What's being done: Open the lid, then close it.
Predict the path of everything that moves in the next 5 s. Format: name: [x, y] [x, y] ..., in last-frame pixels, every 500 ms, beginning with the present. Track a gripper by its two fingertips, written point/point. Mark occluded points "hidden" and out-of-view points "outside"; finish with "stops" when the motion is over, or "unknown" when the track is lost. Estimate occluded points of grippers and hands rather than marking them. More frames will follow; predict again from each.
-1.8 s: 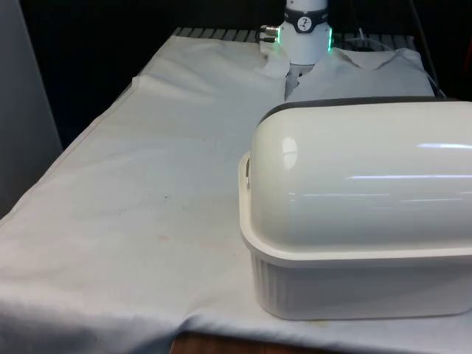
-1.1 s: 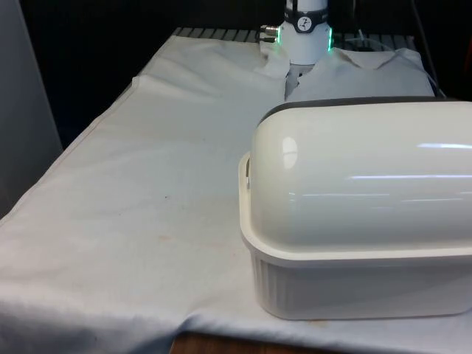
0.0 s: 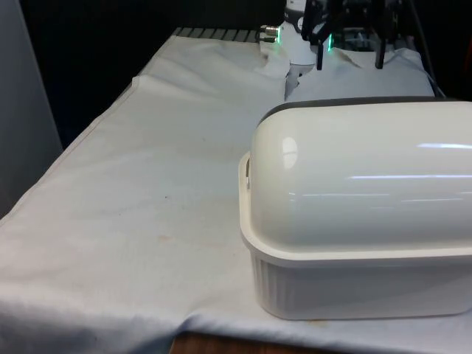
black two-finger gripper: [319, 69]/[379, 68] [326, 88]/[385, 86] [330, 104]/[388, 103] [344, 118]/[375, 117] [356, 127]/[365, 127] [360, 133]/[365, 133] [360, 128]/[366, 128] [361, 124]/[366, 124] [361, 118]/[367, 118] [361, 111]/[367, 111] [361, 105]/[367, 105]

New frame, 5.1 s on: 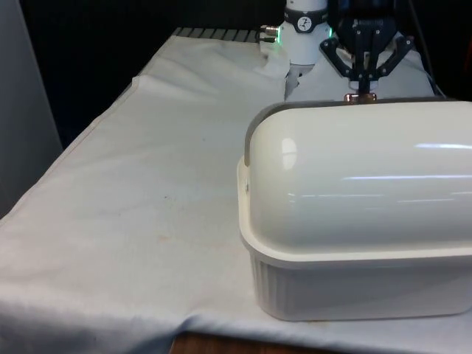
gray box lid with copper handle: [366, 117] [369, 121] [372, 127] stops
black two-finger gripper: [361, 103]/[367, 103] [365, 101]/[371, 101] [372, 102]/[378, 102] [370, 88]/[377, 88] [375, 52]/[381, 52] outside outside outside outside outside [377, 14]/[439, 13]

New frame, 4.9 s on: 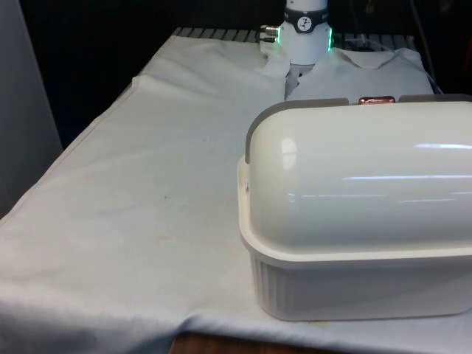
gray box lid with copper handle: [374, 130] [374, 130] [374, 130] [374, 130] [374, 130] [373, 129] [372, 125] [369, 121] [365, 119] [362, 119] [361, 121]
black two-finger gripper: [370, 12]/[445, 10] [406, 23]/[414, 23] [409, 60]/[418, 60] [402, 88]/[411, 88] [395, 101]/[403, 101] [386, 106]/[393, 106] [377, 105]/[383, 105] [369, 106]/[375, 106] [359, 108]/[365, 108] [350, 108]/[358, 108] [342, 106]/[355, 106]

